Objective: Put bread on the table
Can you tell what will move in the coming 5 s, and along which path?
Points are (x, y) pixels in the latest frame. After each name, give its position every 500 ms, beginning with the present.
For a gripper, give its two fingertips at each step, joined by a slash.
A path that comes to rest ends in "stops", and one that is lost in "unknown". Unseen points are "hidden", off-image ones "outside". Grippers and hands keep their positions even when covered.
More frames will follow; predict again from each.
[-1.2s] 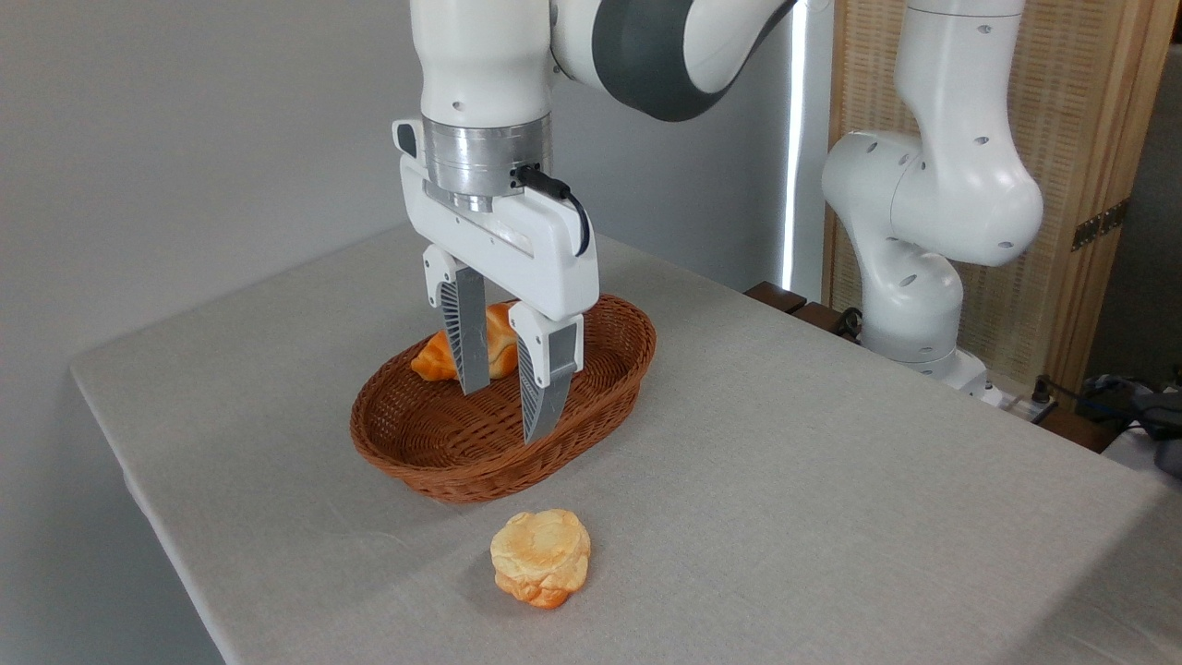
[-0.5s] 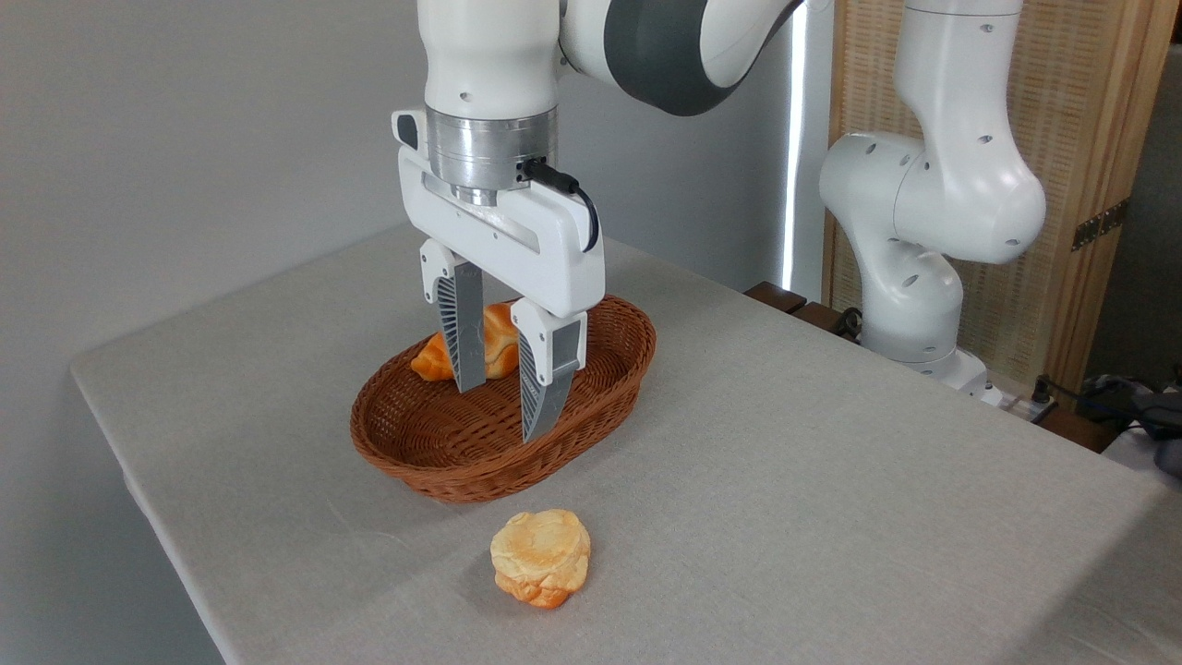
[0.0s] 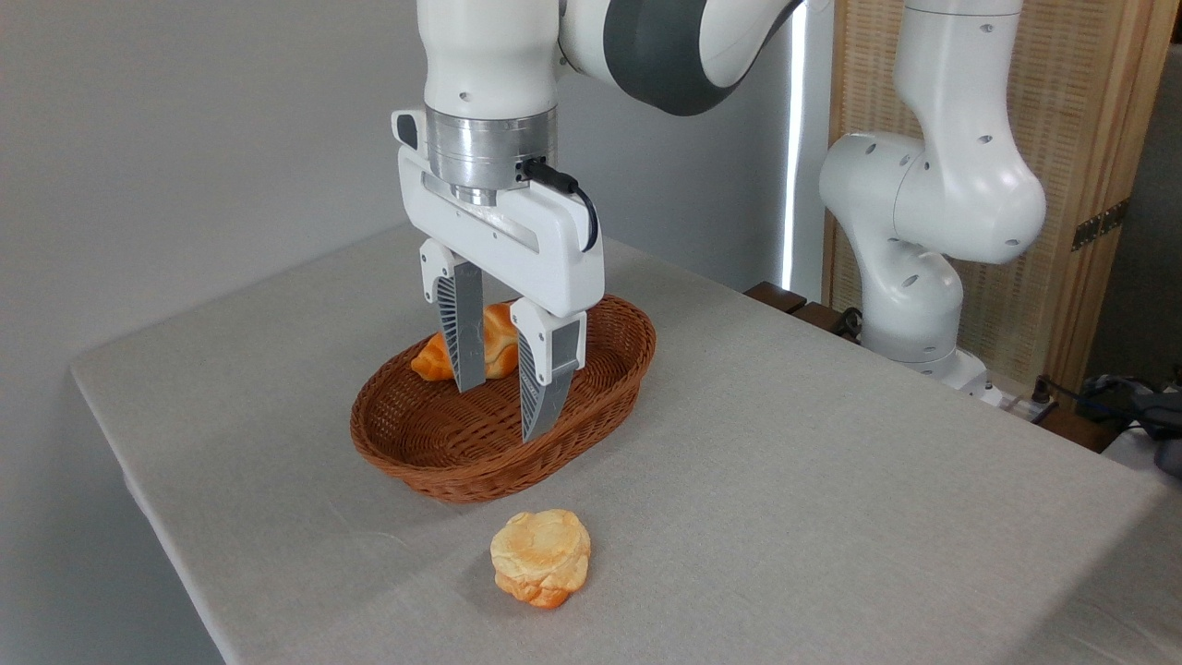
robot gripper: (467, 390)/(530, 440) (445, 362)/(489, 414) (453, 324)/(475, 367) (463, 311)/(479, 348) (470, 320)/(491, 354) (476, 344)/(500, 379) (478, 347)/(500, 382) (482, 351)/(499, 381) (486, 357)/(494, 372) (486, 358)/(492, 369) (482, 355)/(486, 363)

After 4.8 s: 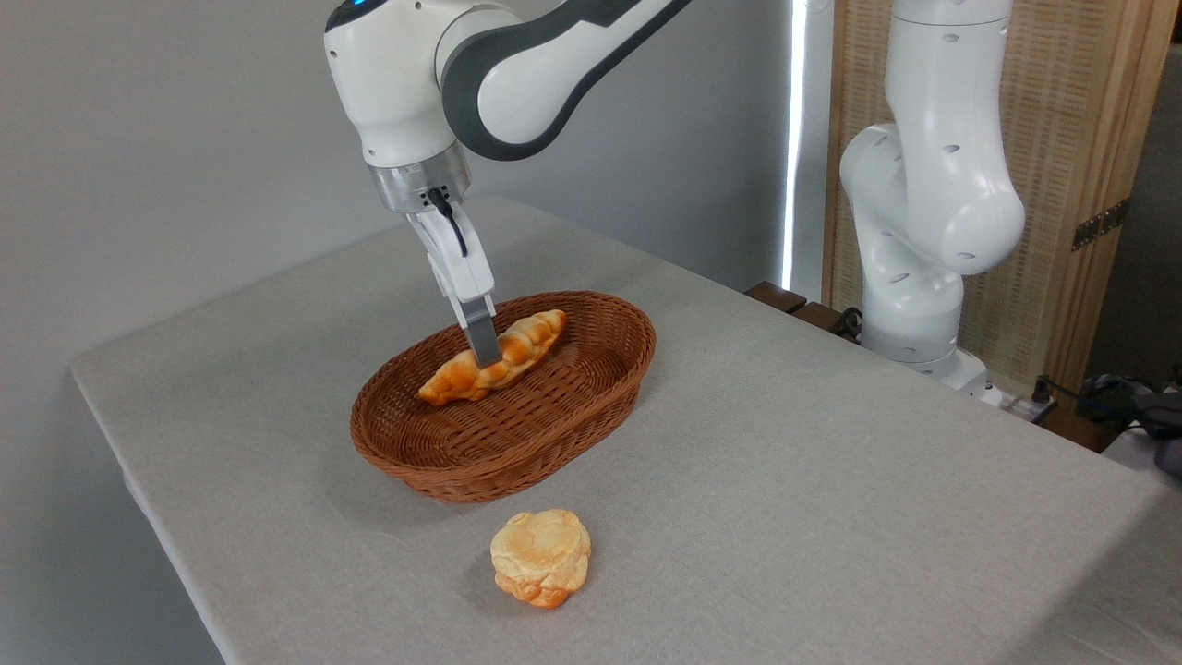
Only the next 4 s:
long golden croissant: (491, 360) (484, 358) (480, 352) (522, 365) (582, 422) (636, 501) (683, 550) stops
robot gripper: (486, 358)/(489, 366) (476, 351)/(480, 358) (472, 338)/(479, 344) (514, 347)/(523, 352) (573, 370)/(596, 386) (622, 393)/(669, 426) (624, 393)/(685, 436) (567, 375)/(626, 425) (454, 386)/(512, 440)

